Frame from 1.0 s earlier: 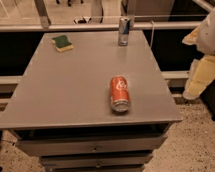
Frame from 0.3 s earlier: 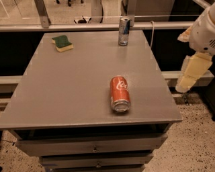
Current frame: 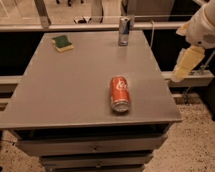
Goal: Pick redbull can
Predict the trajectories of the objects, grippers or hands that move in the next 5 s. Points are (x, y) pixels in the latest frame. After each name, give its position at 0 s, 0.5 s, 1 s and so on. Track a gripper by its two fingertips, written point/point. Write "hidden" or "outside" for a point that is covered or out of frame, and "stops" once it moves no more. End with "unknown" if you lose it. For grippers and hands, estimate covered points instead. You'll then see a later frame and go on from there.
robot gripper: (175, 79)/(177, 32) (169, 55)/(180, 14) (159, 41)/(174, 6) (147, 42)/(162, 13) (142, 43)/(158, 16) (135, 44)/(152, 20) (128, 43)/(147, 22) (123, 40)/(143, 22) (118, 38)/(137, 21) (118, 34)/(129, 25) (119, 32)/(124, 27)

